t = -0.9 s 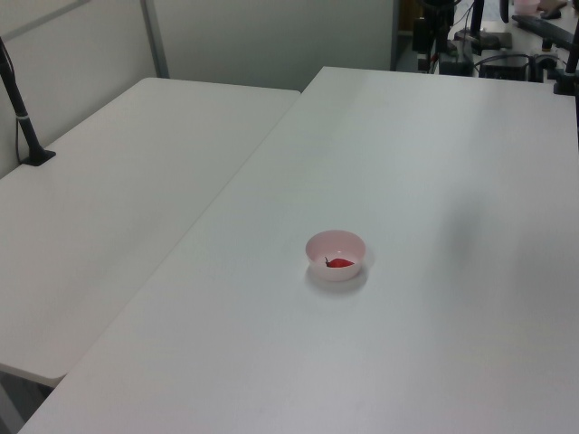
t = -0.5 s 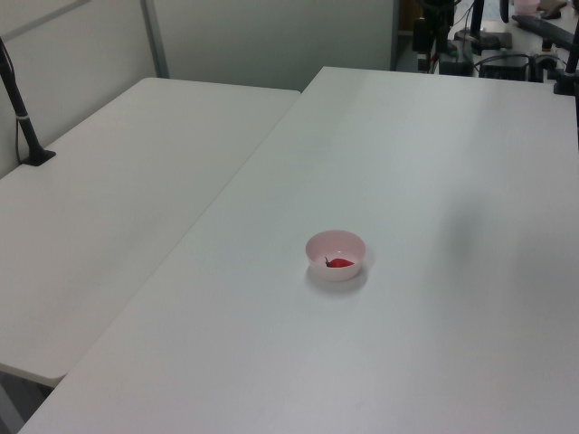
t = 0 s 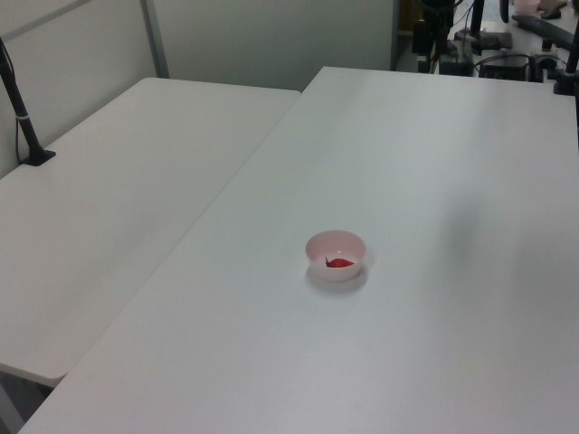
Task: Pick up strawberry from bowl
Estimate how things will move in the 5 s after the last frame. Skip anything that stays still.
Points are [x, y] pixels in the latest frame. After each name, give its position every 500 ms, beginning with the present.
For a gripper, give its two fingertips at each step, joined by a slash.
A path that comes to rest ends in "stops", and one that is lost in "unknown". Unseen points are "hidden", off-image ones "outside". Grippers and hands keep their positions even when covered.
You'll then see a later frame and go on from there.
red strawberry: [340, 266] [340, 266] [340, 266] [340, 266] [340, 266] [340, 266] [340, 266] [340, 266] [342, 264] [337, 247] [346, 202]
gripper: [439, 55]/[424, 72] [425, 78]/[412, 96] [386, 119]/[375, 135] [364, 167]/[356, 187] [347, 207]/[339, 227] [345, 234]/[338, 256] [346, 239]/[338, 260] [347, 243]/[340, 265] [344, 254]/[337, 275] [333, 247]/[329, 260] [344, 201]/[338, 212]

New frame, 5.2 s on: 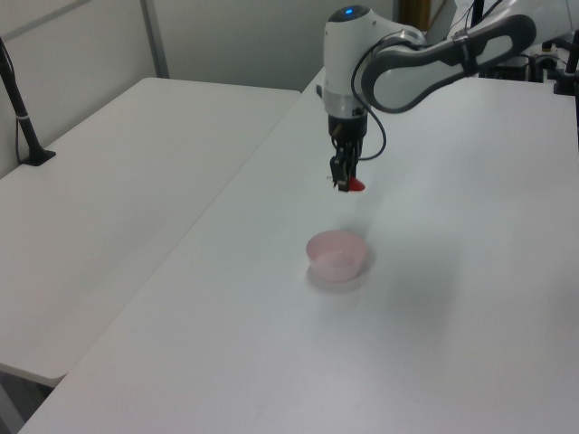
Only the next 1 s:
red strawberry: [350, 184] [375, 171] [373, 181]
gripper: [349, 182]/[343, 193] [375, 167]/[369, 178] [381, 162]/[372, 180]

